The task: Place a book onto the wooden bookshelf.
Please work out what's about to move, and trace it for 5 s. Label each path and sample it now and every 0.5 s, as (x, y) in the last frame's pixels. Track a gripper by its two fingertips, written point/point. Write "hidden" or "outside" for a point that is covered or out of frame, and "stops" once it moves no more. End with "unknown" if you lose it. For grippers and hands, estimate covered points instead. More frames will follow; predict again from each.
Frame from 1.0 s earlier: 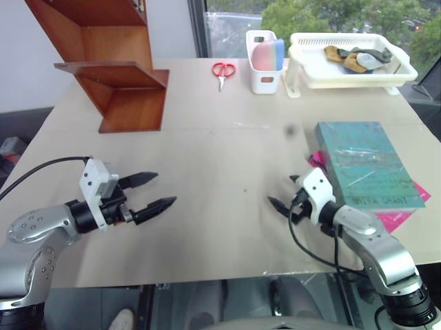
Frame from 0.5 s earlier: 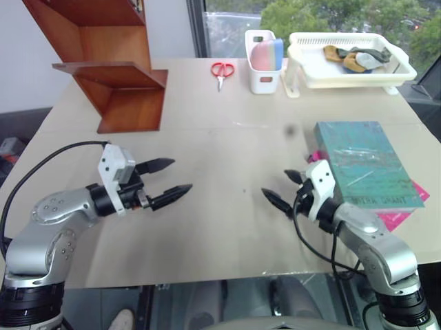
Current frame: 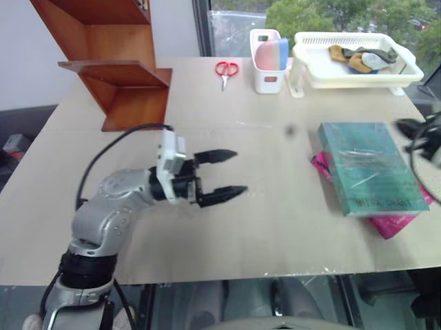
teal book: (371, 168) (364, 164) (354, 166) (334, 169) (314, 172) (316, 174) (313, 175) (311, 175) (311, 175) (312, 175) (313, 172)
pink book: (373, 190) (367, 186) (360, 187) (342, 187) (323, 188) (330, 190) (332, 191) stops
left gripper: (238, 153)/(248, 188) (257, 159)/(260, 199) (253, 163)/(256, 203) (245, 163)/(249, 201) (237, 164)/(243, 200) (236, 167)/(244, 197) (237, 169)/(247, 193) (246, 172)/(257, 186) (265, 171)/(273, 175) (282, 169)/(288, 166) (283, 170)/(288, 167)
right gripper: (393, 124)/(401, 120) outside (378, 175)/(385, 167) (354, 174)/(359, 167) (330, 173)/(333, 167) (343, 175)/(347, 169) (353, 178)/(357, 172) (369, 188)/(383, 175) (352, 206)/(375, 181) (334, 221)/(365, 184) (332, 220)/(362, 183)

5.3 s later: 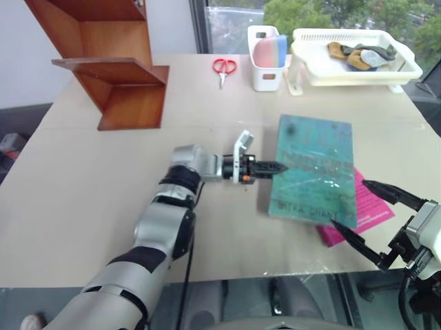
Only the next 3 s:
teal book: (314, 170) (242, 112) (161, 56) (121, 47) (96, 49) stops
pink book: (335, 192) (335, 192) (338, 194) (334, 190) (329, 187) stops
left gripper: (283, 171)/(289, 168) (222, 117)/(224, 108) (154, 64)/(152, 46) (116, 55)/(113, 37) (87, 58)/(83, 41) (111, 56)/(122, 66) (153, 71)/(175, 107)
right gripper: (330, 219)/(361, 181) (312, 202)/(337, 164) (291, 181)/(309, 145) (284, 156)/(304, 119) (281, 124)/(308, 85) (279, 111)/(307, 72) (276, 102)/(305, 64)

